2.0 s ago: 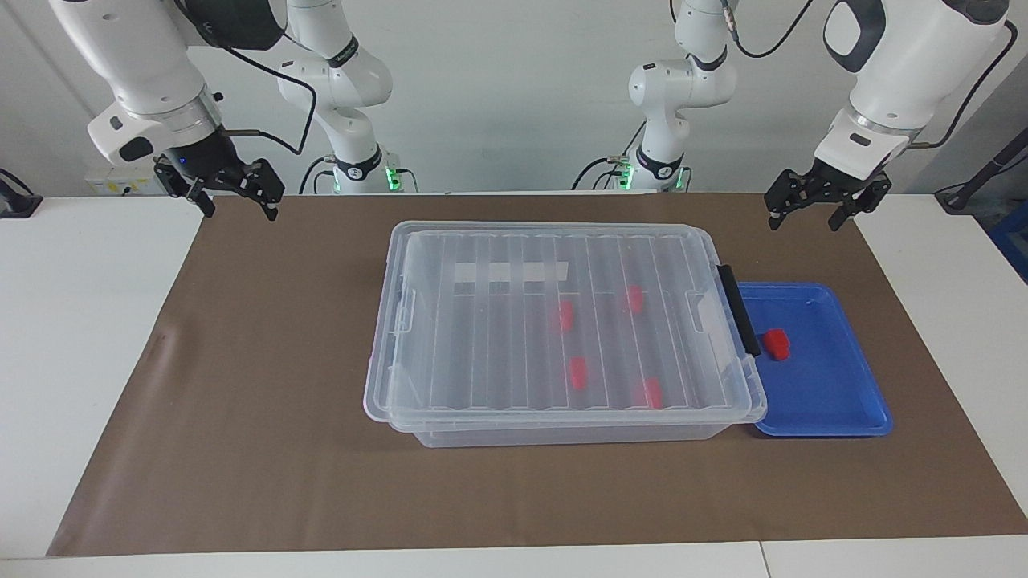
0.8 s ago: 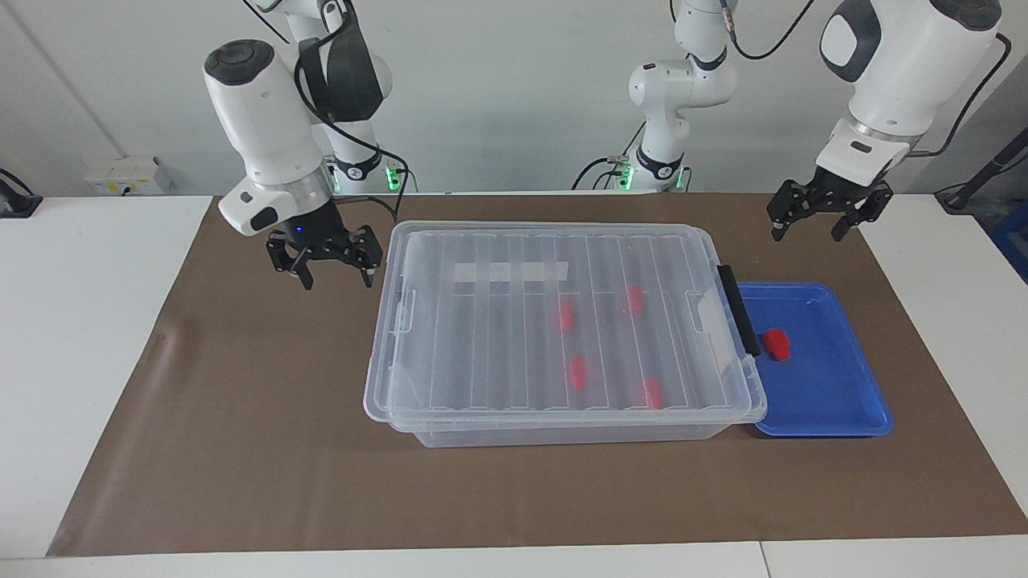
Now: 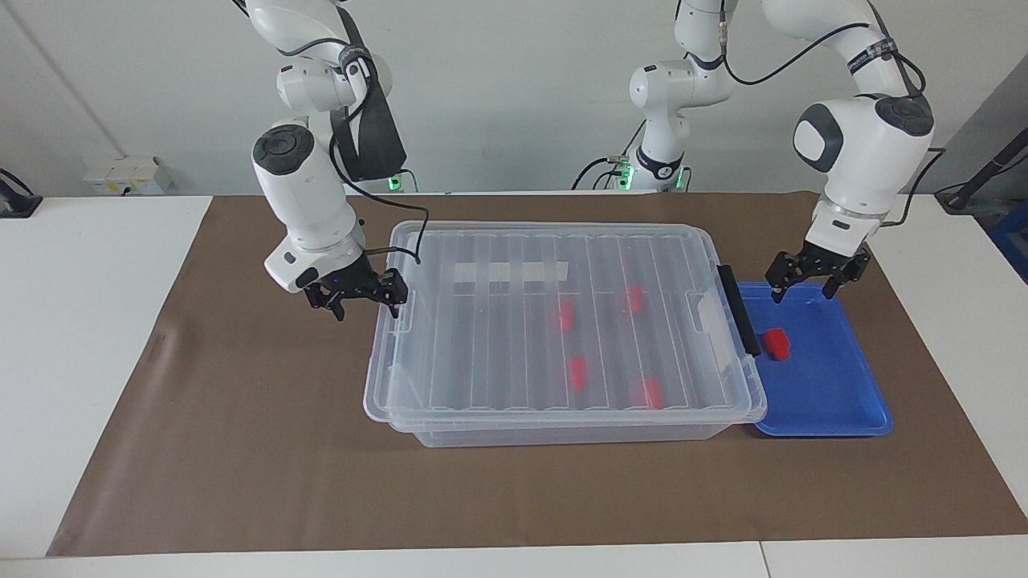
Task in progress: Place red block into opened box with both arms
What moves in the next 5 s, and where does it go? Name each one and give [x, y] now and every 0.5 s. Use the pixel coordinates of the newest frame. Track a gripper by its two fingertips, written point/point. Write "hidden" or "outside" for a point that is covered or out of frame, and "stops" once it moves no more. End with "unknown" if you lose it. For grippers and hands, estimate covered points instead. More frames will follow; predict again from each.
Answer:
clear plastic lid: [559, 320] [544, 320] [512, 321] [493, 319] [473, 318] [454, 318] [439, 318] [426, 318] stops
red block: [776, 344] [776, 344] [776, 344] [778, 344] [789, 340] [809, 320] [802, 266] [730, 257] [680, 286] [661, 313] [649, 329]
robot's left gripper: [780, 299]/[828, 295] [772, 322]/[815, 317] [766, 342]/[806, 336] [762, 349]/[798, 344] [771, 350]/[786, 348] [803, 320]/[819, 318] [792, 263]/[810, 260] [713, 255]/[728, 250] [665, 287]/[681, 283] [651, 317]/[667, 314] [637, 333]/[652, 330]
robot's right gripper: [343, 317]/[393, 315] [324, 321]/[376, 320] [295, 324]/[348, 326] [276, 316]/[330, 319] [258, 315]/[313, 315] [238, 313]/[294, 311] [223, 305]/[278, 305] [209, 301]/[265, 300] [201, 279]/[259, 278] [197, 227]/[256, 233] [201, 214]/[257, 224]

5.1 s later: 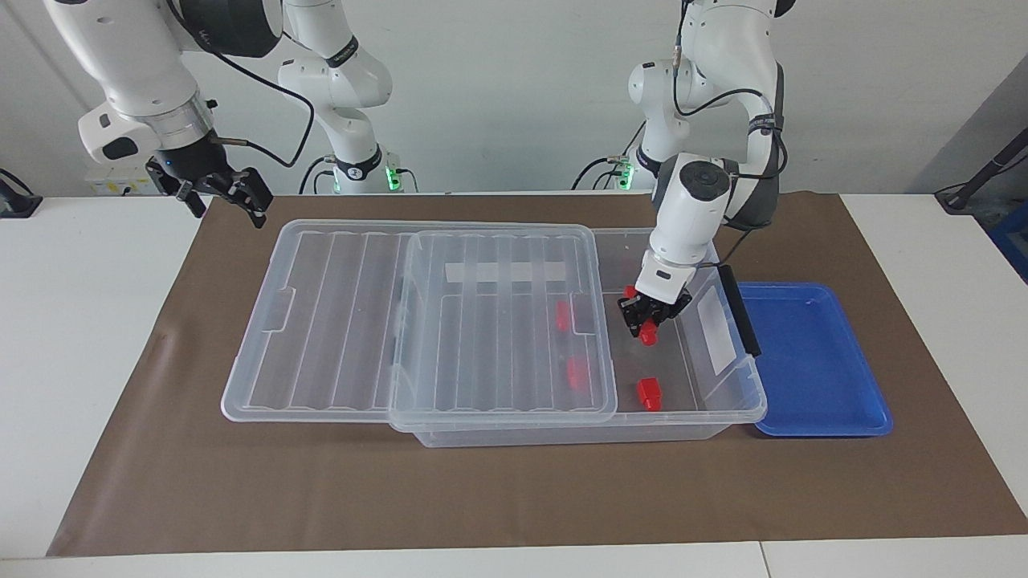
clear plastic lid: [426, 318] [426, 318] [426, 318] [426, 318] [426, 318] [426, 318] [426, 318] [426, 318] [426, 318] [426, 318] [447, 318]
red block: [647, 331] [639, 339] [638, 344] stops
robot's left gripper: [636, 335]/[651, 332] [630, 344]/[644, 341] [628, 348]/[643, 345] [625, 353]/[641, 350] [617, 352]/[655, 344] [632, 331]/[669, 316] [649, 301]/[688, 283] [686, 256]/[729, 239] [757, 239]/[808, 228] [763, 233]/[817, 227] [772, 216]/[827, 214]
robot's right gripper: [203, 213]/[259, 223] [204, 212]/[260, 222] [206, 212]/[262, 222] [206, 213]/[263, 221] [213, 215]/[270, 219] [208, 218]/[265, 220] [226, 223]/[251, 224] [216, 246]/[217, 246] [214, 309]/[215, 309] [238, 328]/[238, 328] [268, 335]/[268, 334]

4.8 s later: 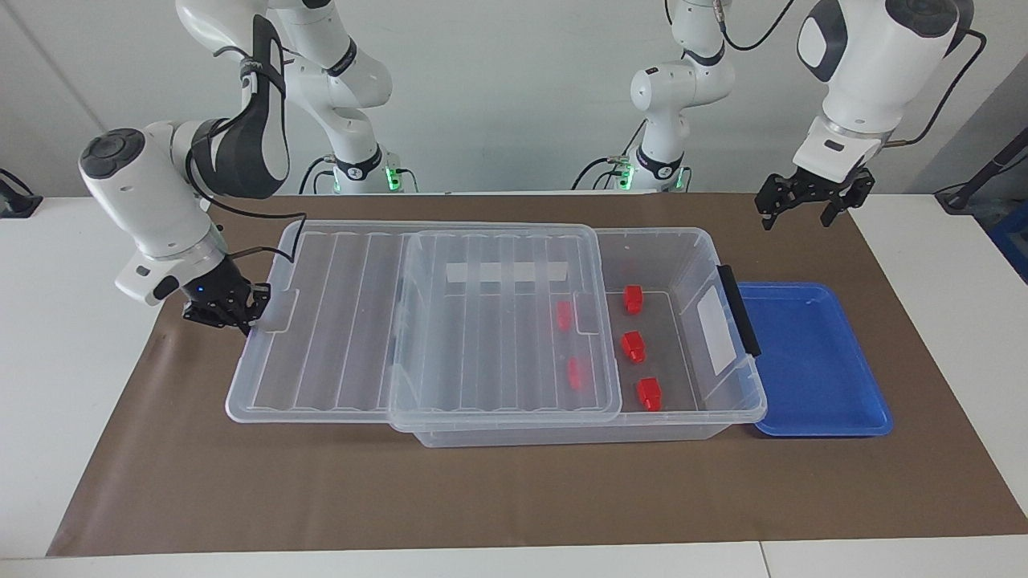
clear plastic lid: [431, 318] [472, 318] [502, 318] [520, 318] [537, 318] [542, 318] [546, 318] [548, 318] [549, 318] [562, 319] [562, 320]
robot's right gripper: [252, 333]/[253, 333] [293, 334]/[294, 334] [325, 332]/[326, 332] [346, 329]/[346, 329] [362, 327]/[363, 327] [366, 326]/[366, 326] [369, 325]/[369, 325] [371, 325]/[371, 325] [372, 325]/[372, 325] [381, 323]/[381, 323] [369, 325]/[374, 323]

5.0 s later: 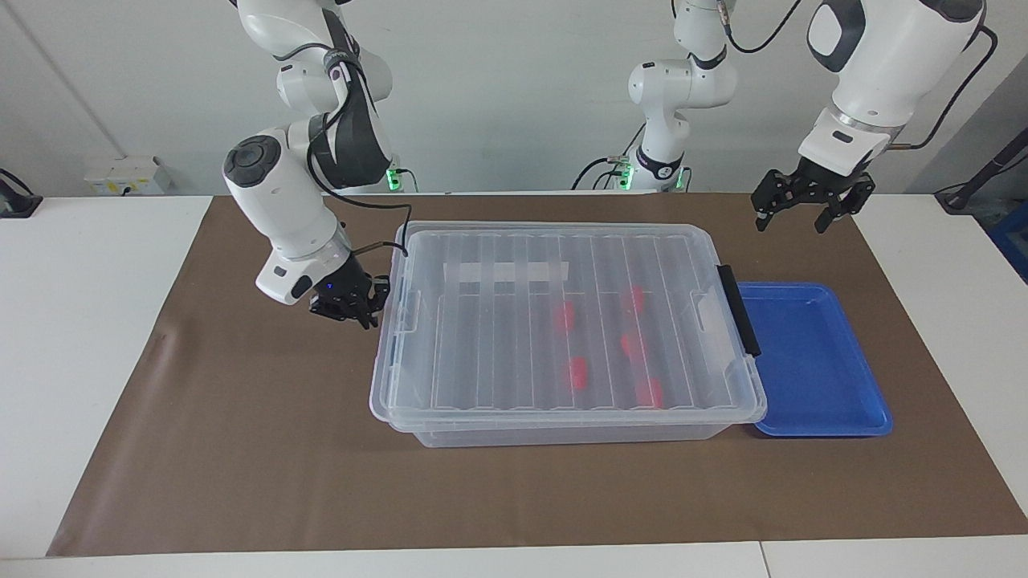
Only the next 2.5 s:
robot's right gripper: [367, 325]/[373, 323] [279, 303]/[328, 299] [226, 239]/[284, 244] [202, 206]/[259, 214] stops

